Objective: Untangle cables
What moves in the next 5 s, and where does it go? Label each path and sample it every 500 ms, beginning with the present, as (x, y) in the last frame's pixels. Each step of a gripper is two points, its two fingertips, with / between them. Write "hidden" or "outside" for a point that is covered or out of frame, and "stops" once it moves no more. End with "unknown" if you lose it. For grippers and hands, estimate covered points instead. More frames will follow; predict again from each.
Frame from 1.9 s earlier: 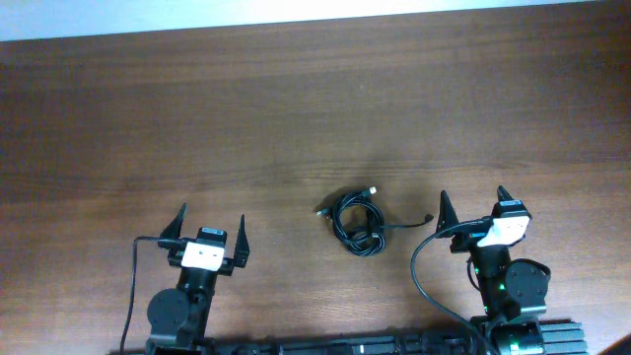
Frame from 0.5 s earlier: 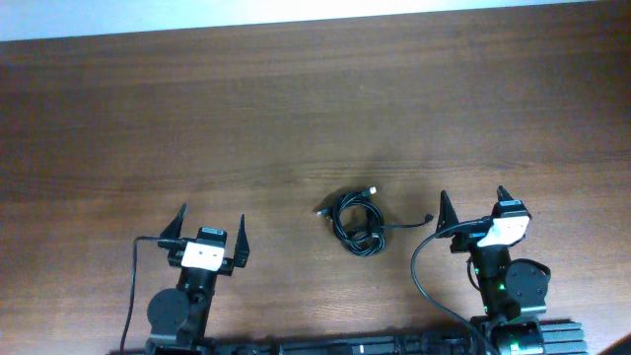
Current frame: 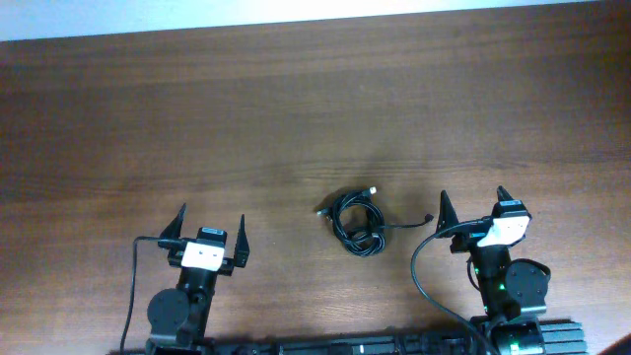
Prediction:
robot's left gripper: (187, 205)/(241, 215) (187, 205)/(241, 215) (187, 205)/(241, 215) (187, 205)/(241, 215) (187, 205)/(241, 215) (187, 205)/(241, 215) (187, 205)/(241, 215) (187, 205)/(241, 215) (184, 206)/(238, 214) (162, 206)/(224, 216) (167, 165)/(228, 179)

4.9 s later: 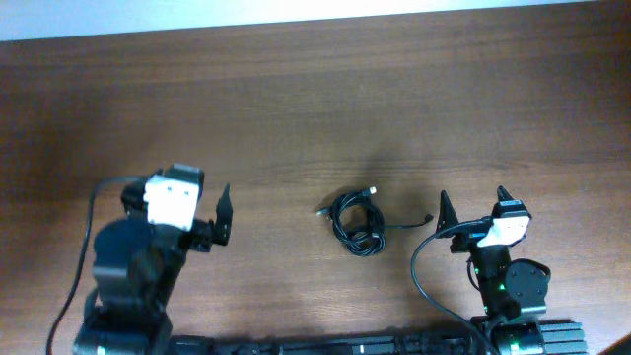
robot's left gripper: (164, 174)/(226, 188) (182, 130)/(239, 146) (190, 110)/(244, 128) (201, 113)/(253, 133) (214, 126)/(263, 146) (222, 131)/(268, 149) (234, 135)/(277, 153) (235, 131)/(278, 148) (235, 135)/(277, 152) stops

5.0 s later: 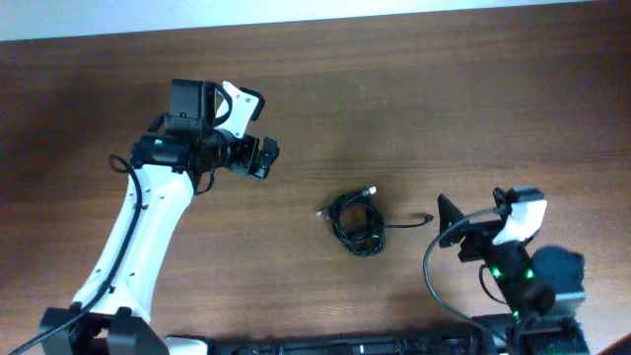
black cable bundle: (359, 223) (359, 223) (359, 223) (359, 223) (359, 223) (359, 223) (355, 225) (348, 229) (354, 184) (355, 132) (357, 112)
robot's left gripper: (235, 136)/(278, 153) (237, 136)/(280, 153) (238, 136)/(281, 153) (238, 135)/(281, 152) (239, 128)/(281, 146) (239, 127)/(281, 144) (239, 127)/(281, 144) (239, 130)/(281, 148) (270, 143)/(304, 161) (291, 143)/(319, 148) (333, 129)/(362, 130)
robot's right gripper: (442, 195)/(491, 189) (418, 173)/(463, 171) (379, 175)/(402, 172) (381, 190)/(409, 196) (381, 193)/(413, 199) (364, 211)/(392, 215) (349, 214)/(375, 215) (362, 219)/(362, 219) (372, 185)/(372, 185) (374, 110)/(375, 110) (377, 104)/(378, 104)

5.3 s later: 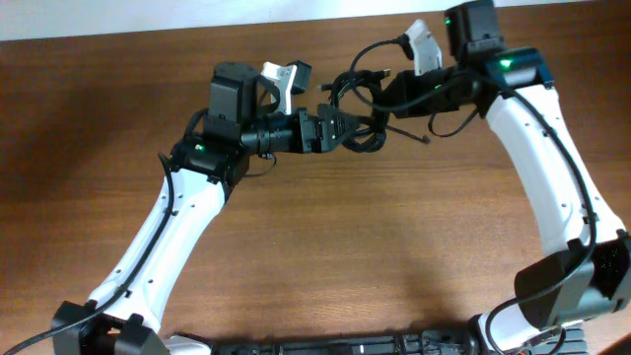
black cable bundle: (362, 109) (367, 102) (382, 99) (388, 101) (384, 101) (381, 99) (387, 101) (372, 90) (366, 79) (385, 87) (393, 91)
robot's left gripper: (326, 123)/(358, 123) (347, 107)/(376, 112) (361, 105)/(367, 106) (377, 99)/(383, 101) (370, 93)/(371, 94) (379, 97)/(380, 97) (383, 99)/(384, 100) (368, 86)/(368, 87) (337, 65)/(337, 65) (362, 83)/(363, 84) (387, 90)/(387, 91)
robot's right gripper: (382, 100)/(382, 100) (387, 92)/(387, 92) (405, 97)/(405, 97) (408, 98)/(408, 98) (415, 103)/(422, 101) (416, 98)/(429, 93) (411, 93)/(412, 92) (410, 107)/(410, 107) (408, 115)/(420, 110) (409, 101)/(426, 93) (413, 91)/(458, 78)

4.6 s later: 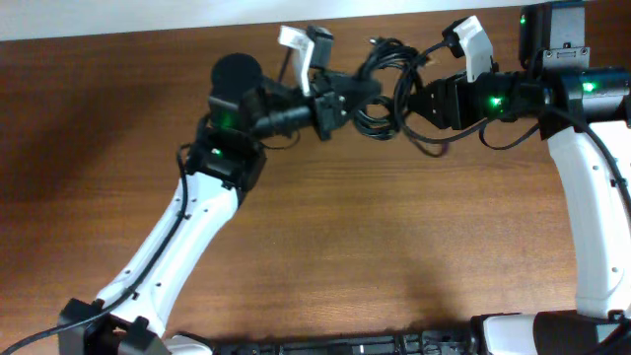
black cable bundle: (389, 89) (394, 92) (380, 88) (360, 85) (379, 110) (404, 128) (415, 129) (418, 137) (422, 153) (417, 147) (398, 142)
robot's left gripper: (377, 85)/(378, 86) (388, 92)/(388, 92) (356, 80)/(356, 80) (352, 89)/(352, 90) (370, 117)/(370, 118) (385, 132)/(385, 134) (408, 148)/(407, 150) (409, 144)/(408, 145) (411, 163)/(411, 164) (404, 157)/(403, 159) (376, 151)/(376, 153)
robot's right gripper: (408, 101)/(426, 93) (415, 87)/(463, 78) (451, 84)/(504, 90) (434, 93)/(483, 86) (436, 112)/(485, 80) (436, 111)/(485, 71) (436, 106)/(486, 65) (436, 92)/(487, 46) (450, 72)/(509, 37) (459, 113)/(519, 84) (453, 140)/(493, 97)

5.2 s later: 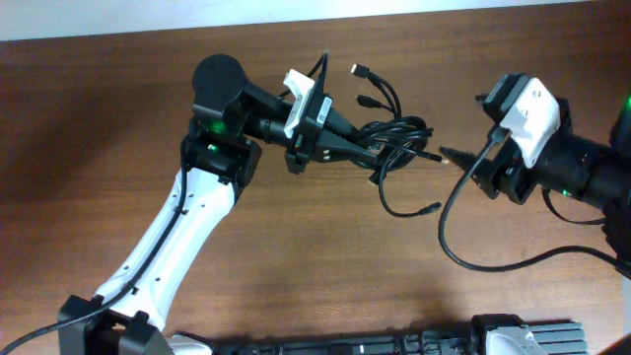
black cable bundle: (392, 141) (400, 148) (403, 140) (405, 136) (404, 149) (407, 136) (410, 116) (410, 118) (411, 127) stops
robot's left gripper: (377, 152)/(376, 154) (384, 159)/(384, 161) (388, 160)/(387, 162) (392, 147)/(391, 149) (387, 162)/(387, 164) (392, 147)/(392, 148) (396, 119)/(396, 121) (395, 126)/(395, 128) (400, 136)/(400, 137) stops
robot's right gripper: (443, 147)/(473, 102) (427, 156)/(448, 103) (434, 132)/(435, 131) (443, 84)/(443, 84) (480, 61)/(515, 37) (460, 124)/(506, 89) (449, 142)/(489, 103) (451, 118)/(494, 76) (450, 110)/(484, 75) (439, 118)/(462, 85) (447, 109)/(447, 109)

